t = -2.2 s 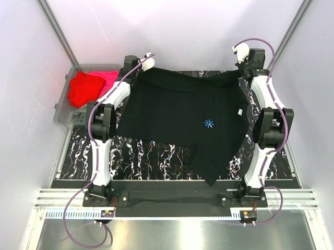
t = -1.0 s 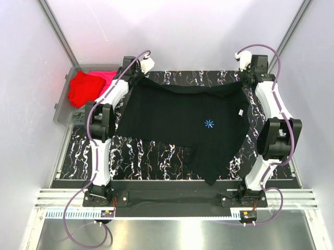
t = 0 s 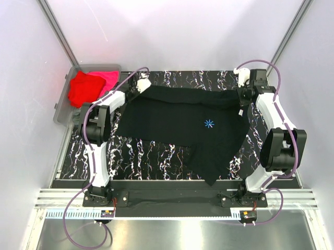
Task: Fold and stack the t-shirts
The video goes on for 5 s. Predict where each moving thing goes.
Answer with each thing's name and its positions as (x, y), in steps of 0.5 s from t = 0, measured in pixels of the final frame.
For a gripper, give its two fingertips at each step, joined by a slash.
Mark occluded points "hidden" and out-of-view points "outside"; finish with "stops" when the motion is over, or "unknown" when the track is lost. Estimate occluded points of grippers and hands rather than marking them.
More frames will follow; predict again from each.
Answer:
left gripper: (133, 98)/(135, 97) (129, 111)/(143, 101) (137, 103)/(150, 91) (138, 106)/(150, 93) (139, 107)/(152, 95) (140, 109)/(153, 96) stops
right gripper: (241, 104)/(243, 104) (239, 108)/(242, 108) (235, 107)/(241, 107) (234, 99)/(245, 98) (229, 102)/(241, 100) (223, 106)/(238, 102) (220, 108)/(235, 104) (219, 108)/(234, 104) (218, 109)/(233, 104) (217, 108)/(233, 104) (214, 111)/(230, 105)

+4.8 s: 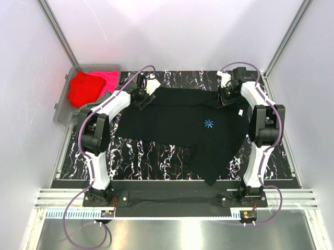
right gripper: (218, 107)/(234, 103) (210, 115)/(226, 108) (211, 113)/(227, 107) (220, 126)/(236, 118) (226, 119)/(241, 112) (229, 109)/(243, 104) (229, 111)/(244, 106) (228, 116)/(243, 110) (227, 116)/(242, 110) (226, 113)/(241, 108) (228, 111)/(243, 105)

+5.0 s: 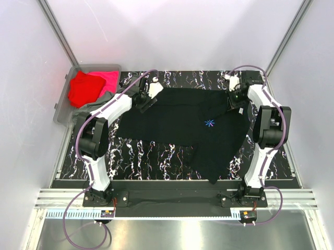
black t-shirt with blue star logo: (190, 122) (190, 122) (190, 122) (191, 122) (194, 117) (198, 111) stops
left gripper: (142, 113)/(157, 100) (142, 112)/(157, 100) (140, 109)/(154, 97) (136, 102)/(148, 89) (139, 102)/(151, 90) (142, 105)/(154, 92) (143, 116)/(155, 102) (144, 124)/(156, 109) stops
right gripper: (229, 110)/(243, 105) (227, 115)/(242, 109) (229, 102)/(245, 97) (232, 106)/(247, 101) (234, 97)/(248, 94) (229, 93)/(243, 90) (216, 102)/(230, 96) (209, 108)/(223, 100) (212, 108)/(225, 100) (214, 108)/(226, 99) (215, 106)/(226, 99)

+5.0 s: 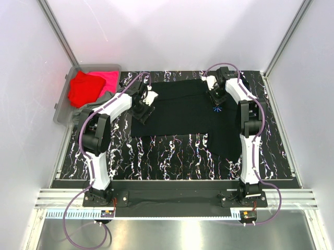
left gripper: (144, 123)/(154, 108) (144, 123)/(154, 108) (144, 123)/(154, 108) (142, 125)/(154, 110) (142, 125)/(153, 110) (135, 131)/(148, 117) (131, 134)/(144, 121) (129, 136)/(142, 123) (130, 136)/(139, 126) (129, 133)/(134, 128) (128, 131)/(131, 130)
right gripper: (215, 106)/(226, 98) (213, 104)/(226, 97) (207, 105)/(221, 97) (215, 123)/(228, 116) (226, 161)/(238, 158) (230, 162)/(242, 159) (232, 161)/(244, 157) (234, 159)/(244, 156) (236, 152)/(243, 149) (237, 140)/(241, 138) (240, 125)/(243, 124)

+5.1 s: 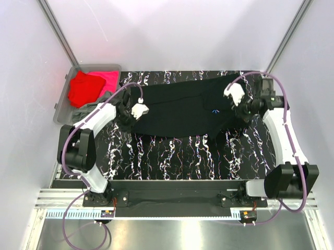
black t-shirt with blue star logo: (192, 107) (190, 101) stops
left gripper: (128, 131)/(131, 130) (127, 122)/(130, 120) (126, 106)/(129, 104) (127, 101)/(130, 99) (134, 107)/(143, 98) (138, 117)/(149, 105) (137, 118)/(148, 107) stops
right gripper: (242, 120)/(244, 119) (240, 78)/(242, 78) (235, 67)/(238, 68) (226, 71)/(229, 72) (227, 82)/(238, 79) (225, 97)/(238, 91) (220, 97)/(234, 91) (215, 95)/(227, 90) (215, 96)/(227, 92) (218, 97)/(232, 92) (220, 96)/(234, 92)

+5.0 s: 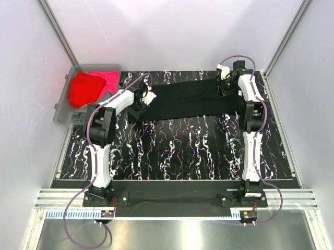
left gripper: (136, 119)/(147, 108) (137, 119)/(148, 108) (138, 120)/(149, 108) (139, 120)/(150, 109) (139, 120)/(150, 109) (139, 120)/(151, 109) (140, 120)/(152, 109) (140, 121)/(152, 110) (137, 123)/(150, 113) (133, 124)/(148, 116) (133, 125)/(147, 117)
right gripper: (221, 97)/(235, 92) (210, 87)/(222, 82) (215, 89)/(228, 85) (220, 94)/(234, 89) (219, 96)/(233, 92) (219, 98)/(233, 93) (219, 97)/(233, 93) (205, 91)/(217, 86) (199, 85)/(212, 80) (207, 84)/(221, 81) (205, 90)/(218, 86)

